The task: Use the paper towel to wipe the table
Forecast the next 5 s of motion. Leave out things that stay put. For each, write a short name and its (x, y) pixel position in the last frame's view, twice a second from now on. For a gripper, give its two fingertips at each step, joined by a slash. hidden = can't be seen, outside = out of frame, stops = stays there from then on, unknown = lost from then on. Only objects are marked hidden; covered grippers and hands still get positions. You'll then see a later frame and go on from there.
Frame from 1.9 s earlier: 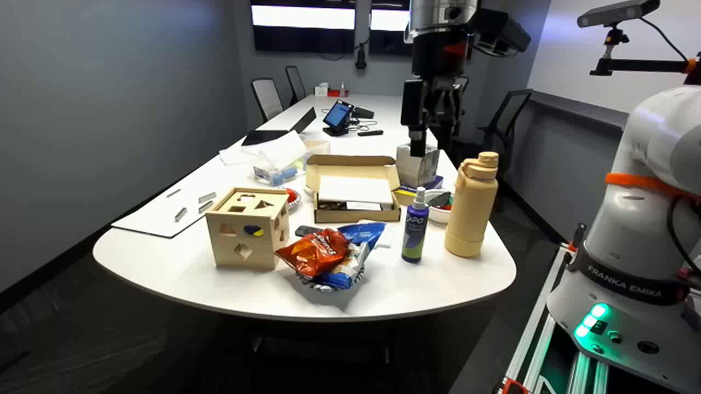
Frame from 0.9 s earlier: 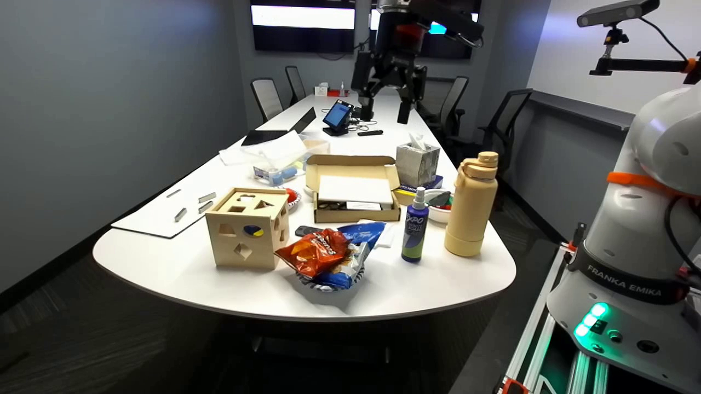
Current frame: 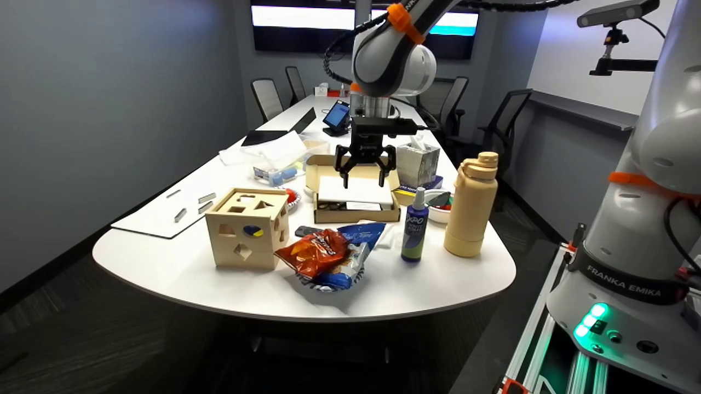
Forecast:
white paper towel: (377, 233) (377, 233) (377, 233) (377, 233) (377, 233) (377, 233) (377, 233) (376, 233) (370, 231) (358, 228) (357, 228)
gripper: (380, 185)/(348, 187) (379, 204)/(348, 204) (381, 226)/(350, 223) (385, 231)/(354, 226) (390, 229)/(360, 224) (389, 232)/(359, 228) (389, 238)/(362, 234) (377, 237)/(367, 235) (368, 231)/(366, 230) (357, 226)/(356, 226) (354, 229)/(352, 229)

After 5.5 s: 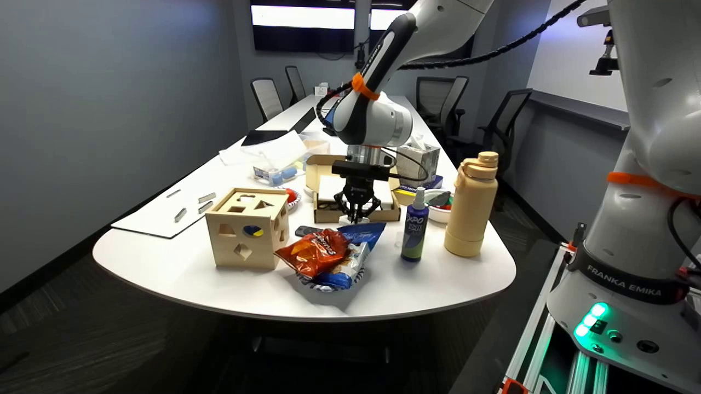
white paper towel: (356, 228) (357, 229) (363, 231) (364, 231) (358, 231) (353, 231) (361, 232) (369, 234) (368, 233) (359, 232) (361, 233)
gripper: (355, 230)/(354, 230) (356, 234)/(355, 234) (362, 232)/(361, 232) (372, 237)/(371, 237) (364, 240)/(363, 240) (355, 236)/(354, 236) (358, 234)/(357, 233) (370, 237)/(368, 237) (374, 242)/(373, 242) (360, 240)/(359, 240) (364, 233)/(363, 233)

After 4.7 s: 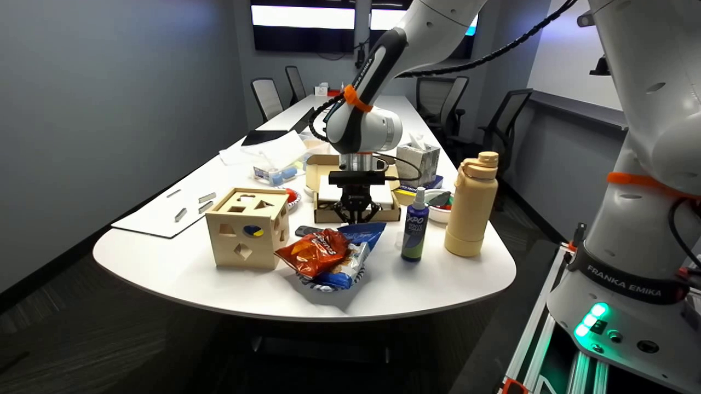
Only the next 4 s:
white paper towel: (356, 232) (364, 234) (372, 235) (379, 236) (373, 235) (367, 233) (372, 234) (376, 235) (380, 235)
gripper: (358, 237)/(357, 237) (372, 233)/(371, 233) (392, 239)/(391, 239) (384, 242)/(383, 242) (369, 241)/(368, 241) (371, 240)/(370, 240) (382, 238)/(381, 238) (381, 230)/(379, 230) (390, 226)/(371, 226)

